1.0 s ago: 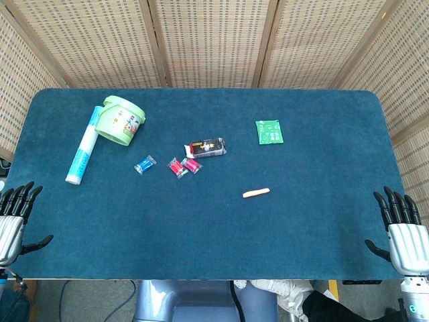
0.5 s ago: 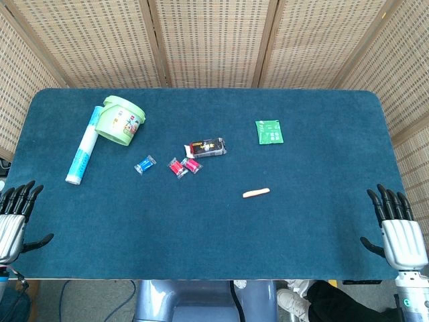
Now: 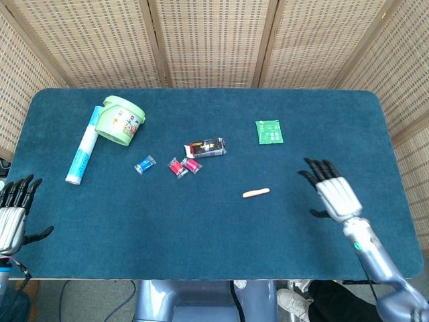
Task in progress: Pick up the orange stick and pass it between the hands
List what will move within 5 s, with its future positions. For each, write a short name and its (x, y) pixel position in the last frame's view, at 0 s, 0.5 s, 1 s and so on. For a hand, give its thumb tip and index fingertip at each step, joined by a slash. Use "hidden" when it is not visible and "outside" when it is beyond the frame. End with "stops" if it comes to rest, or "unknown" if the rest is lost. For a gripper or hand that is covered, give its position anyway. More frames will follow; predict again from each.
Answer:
orange putty stick: (256, 193) (256, 193) (256, 193) (256, 193) (257, 193) (253, 191) (232, 186) (202, 185) (191, 190) (194, 190) (195, 191)
left robot hand: (53, 228)/(41, 180) (55, 224)/(43, 177) (57, 225)/(46, 178) (58, 226)/(48, 179) (58, 226)/(48, 179) (64, 223)/(58, 176) (87, 212)/(90, 166) (129, 209)/(145, 167) (178, 207)/(192, 182) (178, 200)/(188, 180) (182, 196)/(190, 181)
right robot hand: (310, 211)/(299, 172) (259, 192)/(251, 173) (259, 195)/(254, 181) (260, 196)/(255, 185) (260, 196)/(257, 188) (256, 194)/(253, 186) (234, 190)/(232, 183) (204, 190)/(202, 182) (192, 194)/(192, 186) (195, 194)/(195, 186) (196, 195)/(196, 187)

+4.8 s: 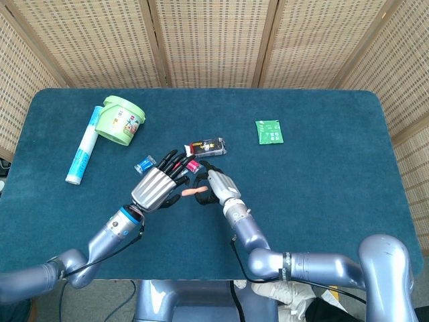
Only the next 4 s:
orange putty stick: (194, 191) (196, 191) (197, 191) (199, 190) (201, 190) (202, 189) (202, 187) (201, 182) (197, 174)
left robot hand: (180, 196)/(188, 180) (185, 197)/(192, 182) (190, 198)/(198, 185) (192, 196)/(198, 186) (192, 194)/(198, 185) (192, 192)/(197, 184) (191, 189)/(195, 181) (182, 182)/(185, 175) (162, 172)/(165, 164)
right robot hand: (196, 195)/(195, 187) (197, 195)/(196, 187) (198, 195)/(198, 187) (200, 194)/(199, 187) (201, 194)/(200, 186) (202, 193)/(201, 185) (204, 191)/(203, 184) (211, 187)/(209, 179) (223, 182)/(221, 174)

